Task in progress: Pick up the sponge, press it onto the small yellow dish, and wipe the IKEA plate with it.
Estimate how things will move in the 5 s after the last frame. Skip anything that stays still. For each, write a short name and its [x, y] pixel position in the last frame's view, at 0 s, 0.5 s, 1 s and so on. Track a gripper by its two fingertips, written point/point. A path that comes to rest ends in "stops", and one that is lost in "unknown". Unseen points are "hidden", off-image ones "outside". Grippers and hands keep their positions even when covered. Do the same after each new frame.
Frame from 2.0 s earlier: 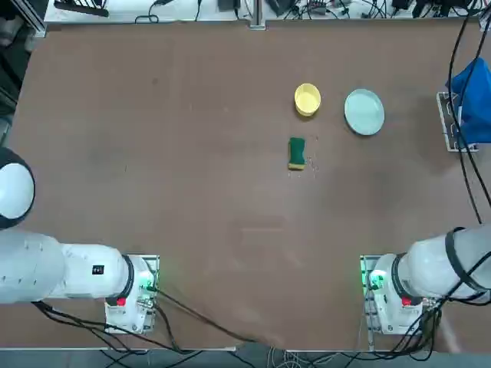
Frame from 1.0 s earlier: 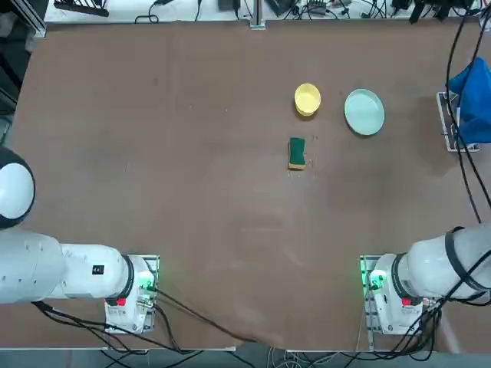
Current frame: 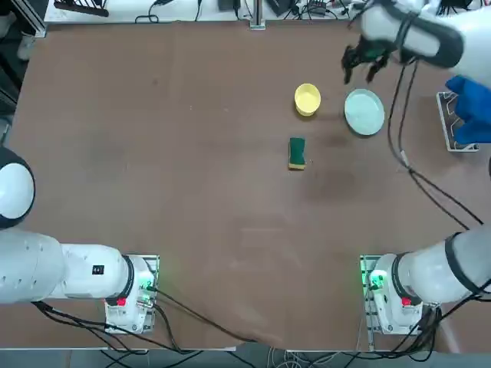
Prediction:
green and yellow sponge: [297, 153] [297, 153] [297, 153] [297, 153] [297, 153] [297, 153] [297, 153] [298, 149] [302, 134] [305, 120] [319, 90]
right gripper: [346, 83]/[368, 81] [312, 113]/[333, 115] [292, 135]/[311, 136] [290, 144]/[309, 145] [288, 152]/[307, 154] [288, 157]/[305, 158] [291, 157]/[302, 158] [293, 153]/[301, 153] [297, 138]/[305, 138] [301, 123]/[308, 123] [315, 93]/[323, 93]

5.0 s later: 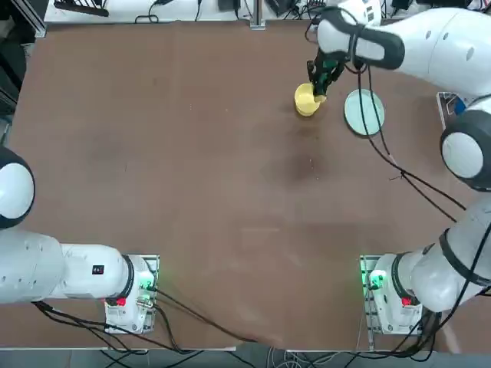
green and yellow sponge: [319, 90] [315, 90] [312, 98] [311, 101] [310, 103] [309, 103] [310, 100] [308, 92] [325, 83] [341, 74] [361, 95]
right gripper: [315, 93]/[323, 93] [311, 94]/[319, 94] [308, 102]/[316, 102] [307, 105]/[315, 105] [306, 108]/[314, 108] [305, 107]/[313, 107] [306, 105]/[314, 105] [305, 89]/[312, 89] [322, 80]/[330, 80] [340, 71]/[348, 71] [358, 94]/[366, 94]

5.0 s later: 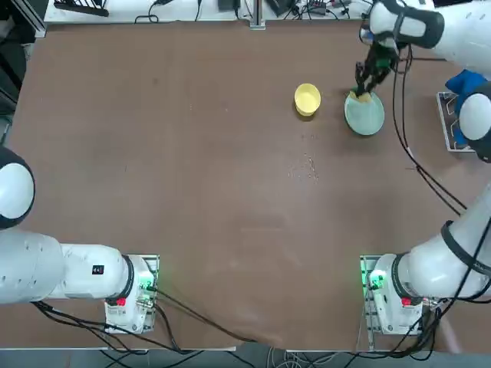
green and yellow sponge: [361, 95] [366, 115] [369, 117] [372, 119] [369, 110] [366, 105] [359, 108] [354, 111] [359, 119] [363, 128] [371, 128]
right gripper: [358, 94]/[366, 94] [364, 114]/[371, 114] [368, 117]/[374, 117] [371, 120]/[377, 120] [367, 112]/[374, 112] [363, 106]/[370, 107] [356, 109]/[363, 110] [351, 112]/[358, 113] [357, 122]/[363, 122] [360, 130]/[367, 130] [369, 130]/[375, 130]

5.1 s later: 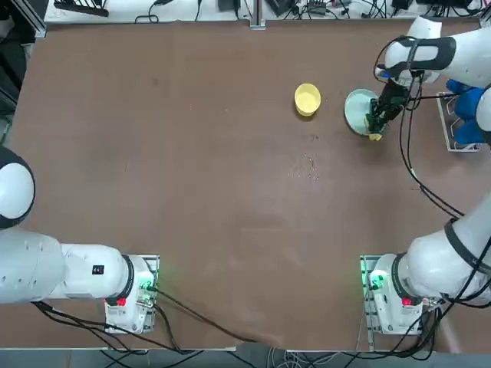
green and yellow sponge: [373, 128] [378, 124] [379, 115] [371, 112] [362, 108] [356, 107] [357, 113] [359, 119] [362, 118] [366, 115] [370, 113]
right gripper: [371, 130]/[377, 130] [376, 127]/[383, 127] [377, 117]/[384, 118] [369, 114]/[375, 115] [360, 111]/[367, 112] [354, 110]/[360, 112] [355, 117]/[361, 118] [356, 123]/[363, 124] [360, 121]/[366, 123] [364, 118]/[370, 119] [369, 114]/[375, 115]

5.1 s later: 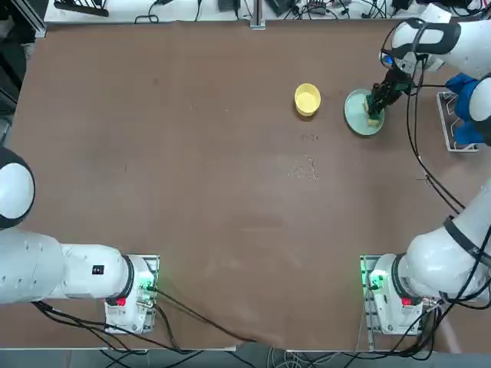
green and yellow sponge: [371, 112] [365, 101] [360, 89] [352, 96] [331, 117] [319, 132] [310, 145] [301, 158] stops
right gripper: [370, 113]/[376, 114] [363, 102]/[369, 104] [358, 92]/[364, 94] [348, 99]/[355, 100] [327, 121]/[334, 122] [315, 135]/[323, 136] [306, 146]/[314, 147] [296, 156]/[306, 158] [293, 146]/[312, 149] [302, 108]/[321, 114] [329, 57]/[350, 63]

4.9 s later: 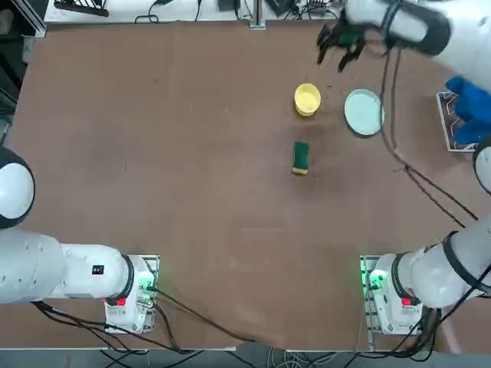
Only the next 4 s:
right gripper: [319, 64]/[340, 71] [357, 38]/[381, 42] [391, 16]/[417, 18] outside outside outside outside outside outside

